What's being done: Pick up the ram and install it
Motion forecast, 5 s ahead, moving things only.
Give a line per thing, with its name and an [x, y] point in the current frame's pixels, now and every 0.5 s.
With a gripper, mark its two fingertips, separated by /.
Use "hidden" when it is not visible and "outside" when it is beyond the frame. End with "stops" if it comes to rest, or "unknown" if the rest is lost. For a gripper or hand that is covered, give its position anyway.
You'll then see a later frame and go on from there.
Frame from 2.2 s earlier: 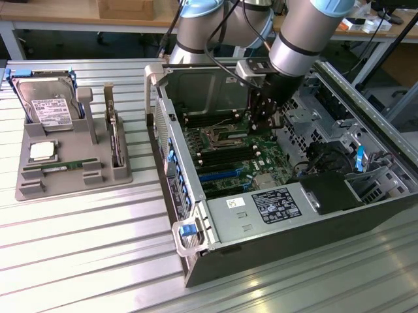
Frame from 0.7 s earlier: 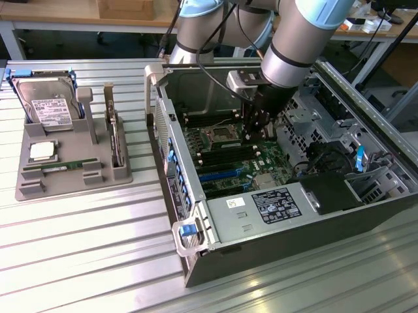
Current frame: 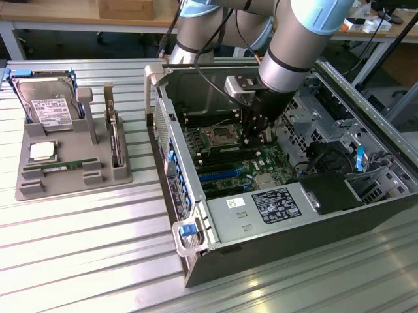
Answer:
green RAM stick: [233, 148] [232, 150] [230, 152] [229, 154] stops
gripper: [243, 146]/[243, 146] [241, 147]/[241, 148] [239, 149]/[239, 150] [238, 151]/[238, 151] [238, 152]/[238, 153] [237, 152]/[238, 153] [238, 148]/[239, 152] [247, 147]/[247, 147] [263, 146]/[263, 146] [273, 139]/[273, 139] [276, 133]/[276, 133]

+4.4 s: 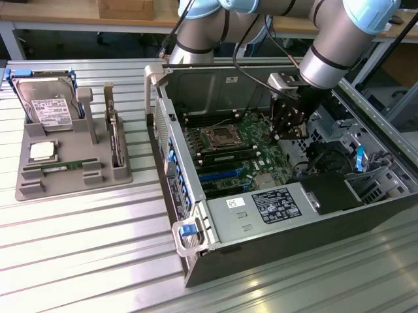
gripper: [271, 142]/[271, 142] [276, 133]/[276, 133] [276, 133]/[276, 133] [266, 139]/[266, 139] [260, 147]/[260, 147] [258, 150]/[258, 150] [254, 147]/[255, 147] [235, 150]/[235, 150] [214, 155]/[214, 155] [211, 157]/[211, 157] [218, 151]/[218, 151]

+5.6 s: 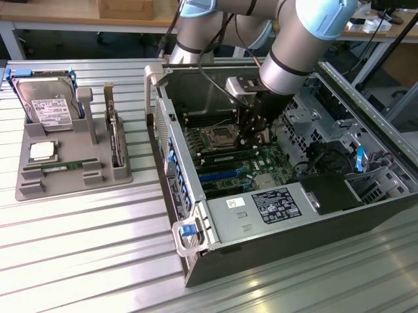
gripper: [241, 145]/[241, 145] [258, 142]/[258, 142] [269, 137]/[269, 138] [279, 131]/[279, 131] [288, 125]/[288, 125] [291, 122]/[291, 122] [291, 122]/[291, 122] [291, 122]/[291, 122] [288, 122]/[288, 122] [285, 122]/[285, 123] [283, 123]/[283, 123]

